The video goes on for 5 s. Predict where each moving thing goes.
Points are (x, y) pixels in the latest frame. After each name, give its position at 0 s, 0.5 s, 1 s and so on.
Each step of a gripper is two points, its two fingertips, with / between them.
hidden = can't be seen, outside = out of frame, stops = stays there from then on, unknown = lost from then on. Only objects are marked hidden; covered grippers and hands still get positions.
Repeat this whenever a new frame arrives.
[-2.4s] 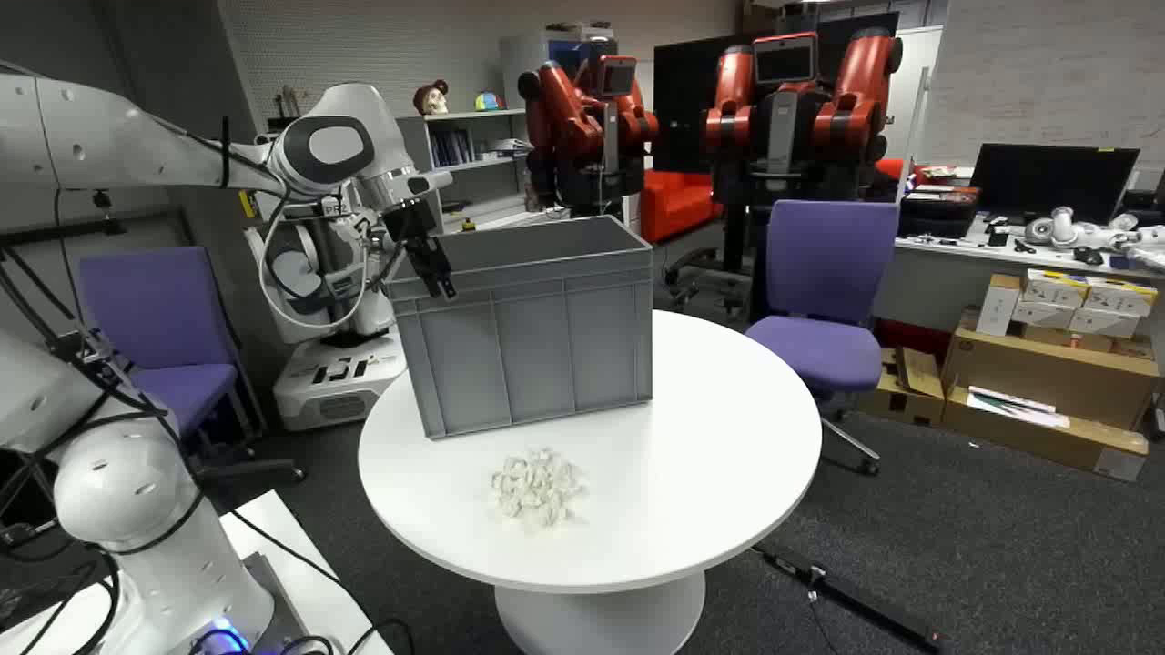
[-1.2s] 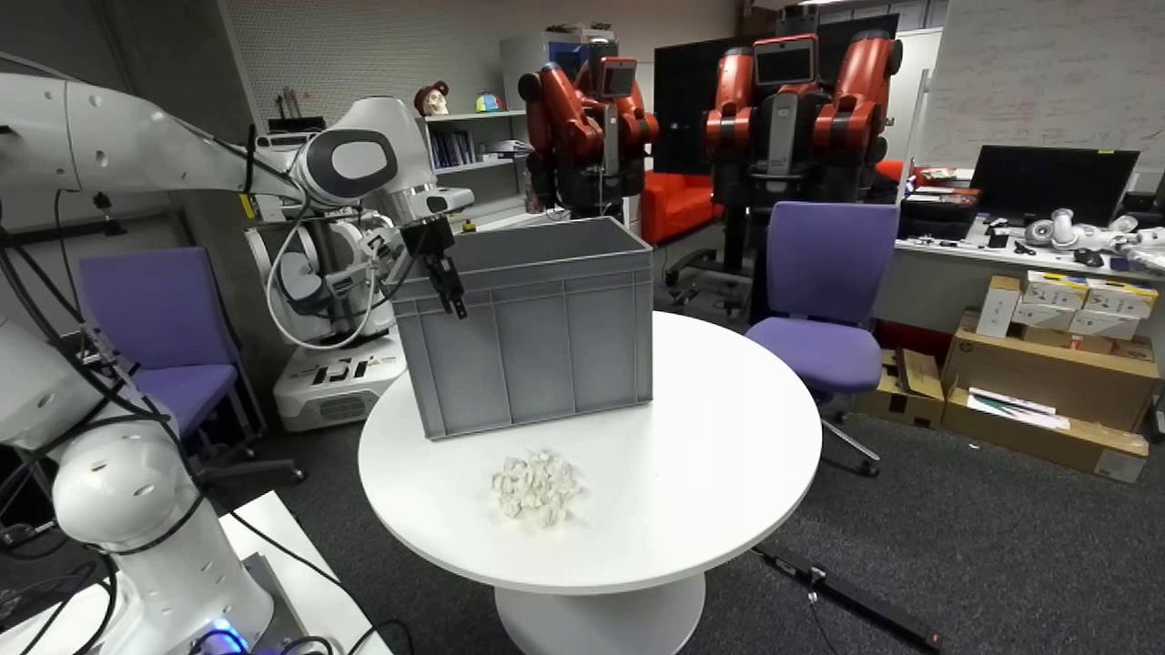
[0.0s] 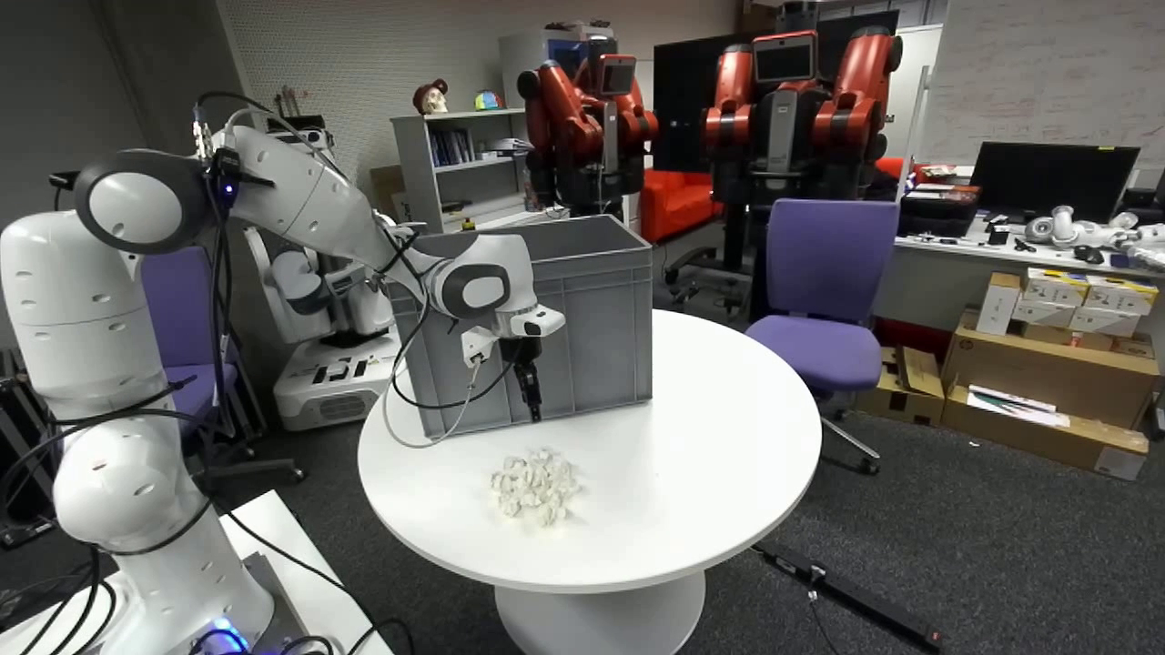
white packing peanuts: (561, 475) (561, 475) (561, 475) (561, 475) (561, 475) (561, 475) (561, 476) (563, 477) (568, 466) (576, 445) (572, 415)
gripper: (538, 422)/(530, 403) (544, 430)/(540, 409) (545, 460)/(544, 437) (555, 466)/(555, 440) (555, 463)/(555, 437) (553, 461)/(556, 433) (557, 476)/(560, 448) (565, 476)/(568, 452) (570, 468)/(571, 460) (581, 444)/(581, 444) (590, 418)/(590, 418)

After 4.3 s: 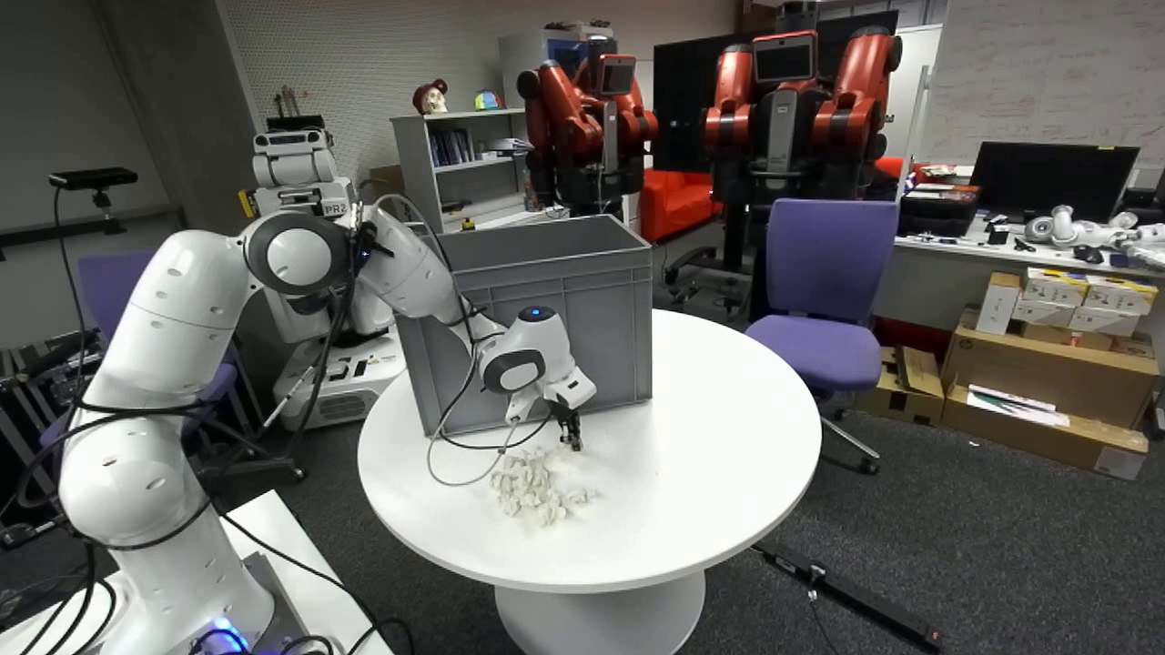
white packing peanuts: (573, 451) (580, 432) (549, 373) (516, 311) (485, 263) (458, 254) (443, 240) (451, 232) hidden hidden hidden
gripper: (578, 450)/(578, 449) (588, 431)/(588, 431) (587, 380)/(587, 380) (556, 307)/(556, 306) (494, 252)/(494, 251) (467, 244)/(467, 244) (453, 232)/(453, 231) (465, 222)/(465, 222) (478, 231)/(478, 226) (485, 228)/(486, 210) (505, 244)/(510, 222)

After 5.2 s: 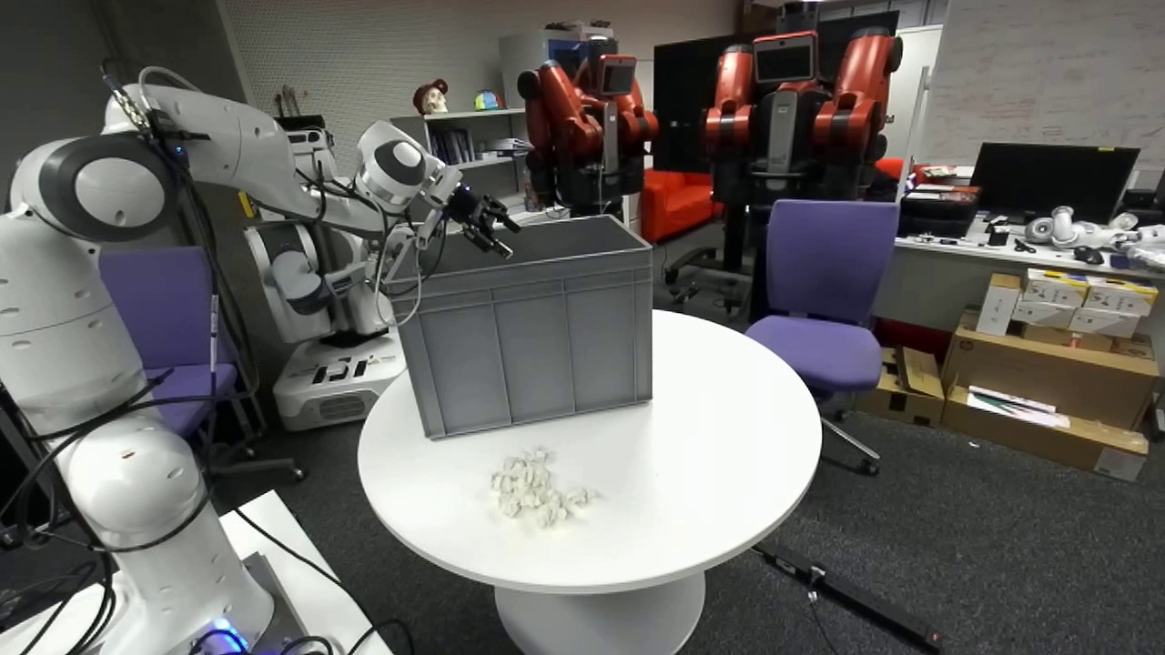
gripper: (513, 255)/(520, 231) (520, 305)/(531, 282) (532, 384)/(539, 356) (534, 452)/(538, 421) (537, 487)/(542, 452) (550, 517)/(555, 482) (552, 525)/(555, 491) (556, 518)/(558, 499) (565, 495)/(565, 495) (568, 489)/(569, 482) (567, 503)/(569, 476)

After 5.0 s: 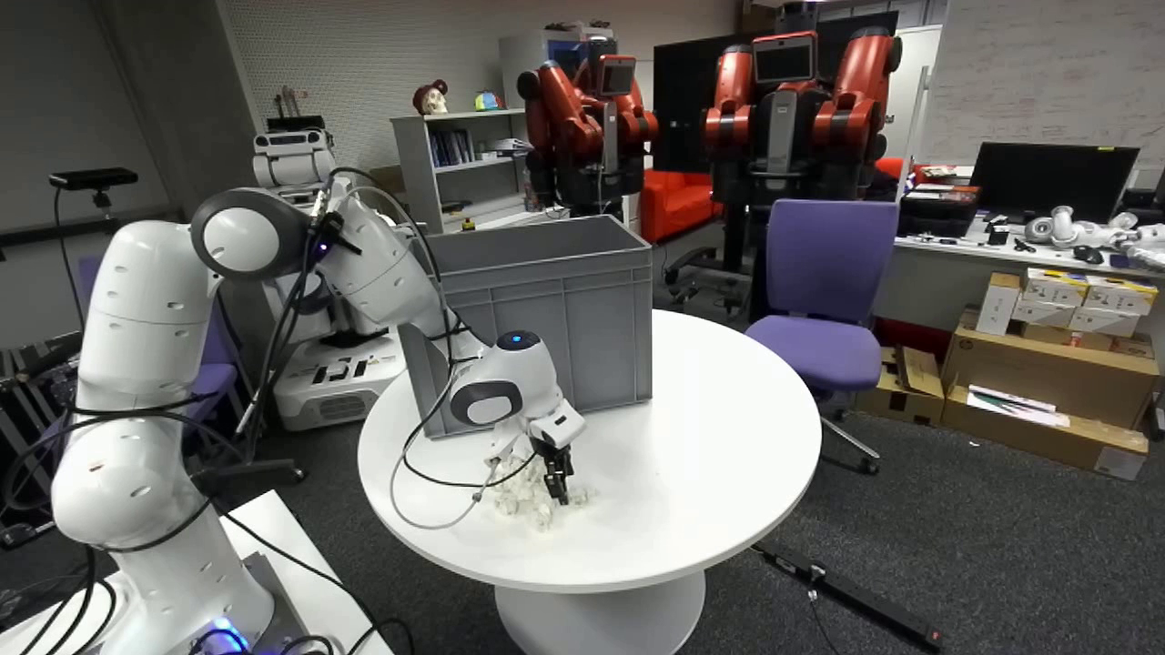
white packing peanuts: (579, 499) (579, 499) (579, 499) (581, 494) (589, 473) (602, 434) (576, 352) (550, 273) hidden hidden hidden
gripper: (567, 503)/(569, 476) (569, 500)/(572, 467) (583, 500)/(585, 468) (588, 499)/(589, 482) (600, 476)/(600, 475) (613, 436)/(613, 436) (612, 352)/(612, 352) (565, 266)/(565, 266) (502, 232)/(502, 232) (471, 240)/(471, 230) (482, 247)/(482, 221)

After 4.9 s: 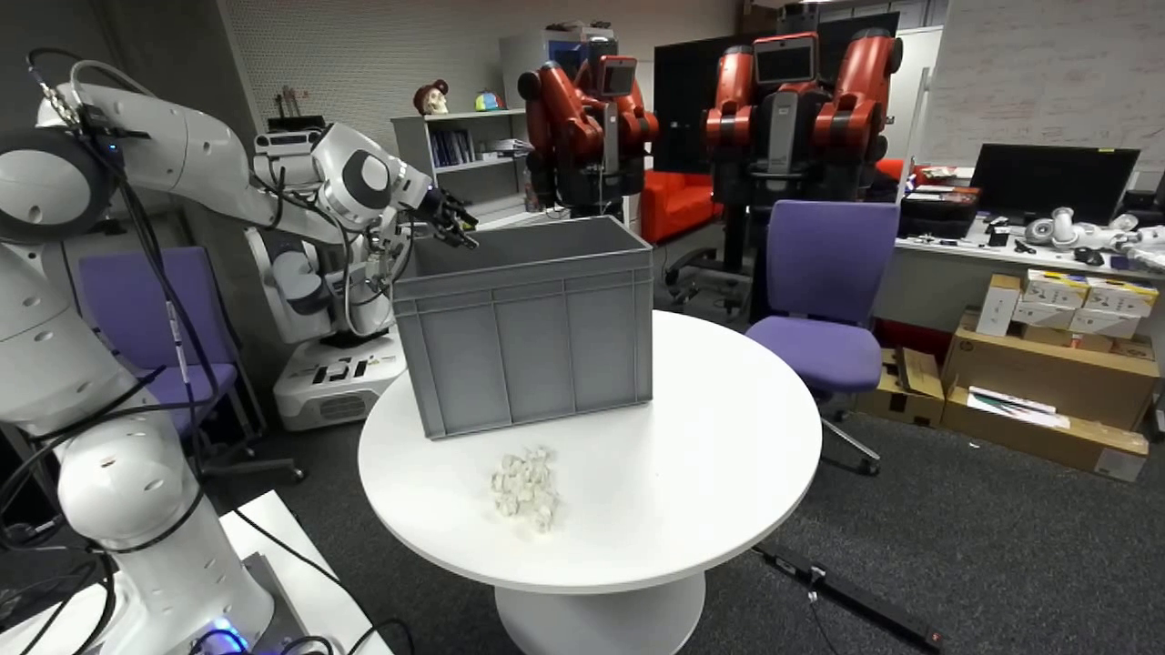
white packing peanuts: (541, 508) (541, 508) (541, 508) (541, 508) (541, 508) (541, 506) (546, 500) (561, 476) (571, 413) (547, 332) (505, 275)
gripper: (478, 244)/(476, 223) (502, 274)/(506, 243) (514, 378)/(527, 348) (519, 449)/(532, 419) (528, 487)/(542, 460) (535, 503)/(548, 477) (544, 501)/(551, 489) (565, 474)/(567, 471) (577, 410)/(578, 408) (555, 329)/(556, 327) (499, 258)/(499, 256)

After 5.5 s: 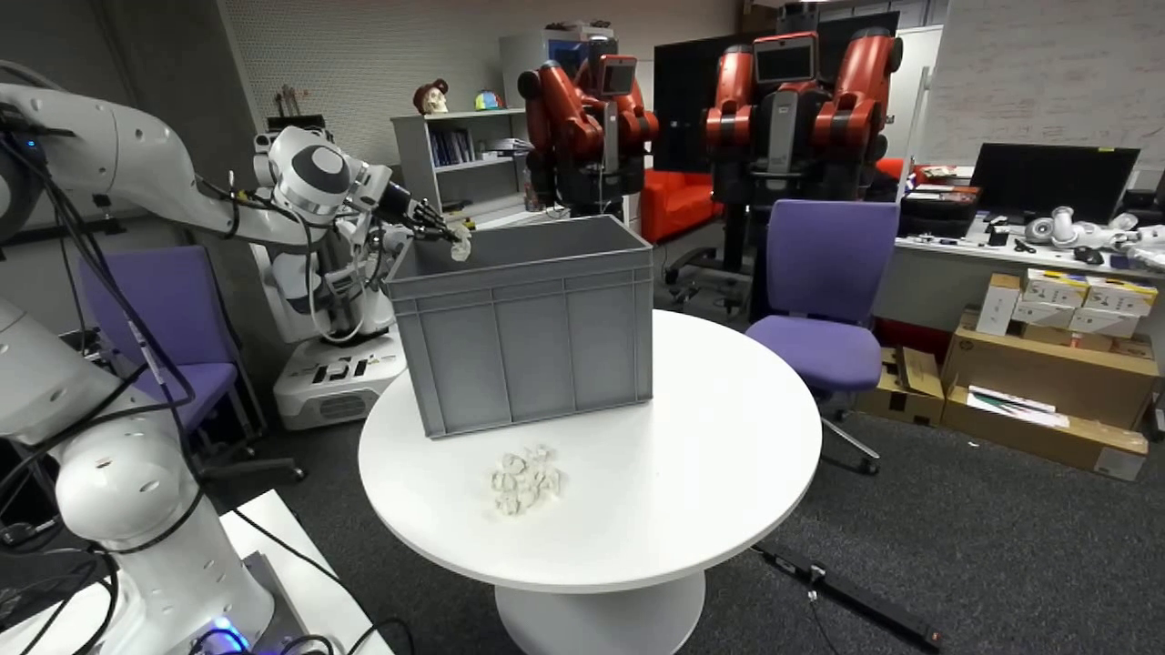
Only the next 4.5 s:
gripper: (460, 240)/(460, 238) (451, 235)/(451, 233) (458, 236)/(456, 224) (464, 238)/(462, 219) (480, 243)/(480, 223) (501, 309)/(508, 285) (507, 396)/(516, 367) (514, 437)/(515, 405) (499, 474)/(496, 441) (507, 474)/(505, 440)

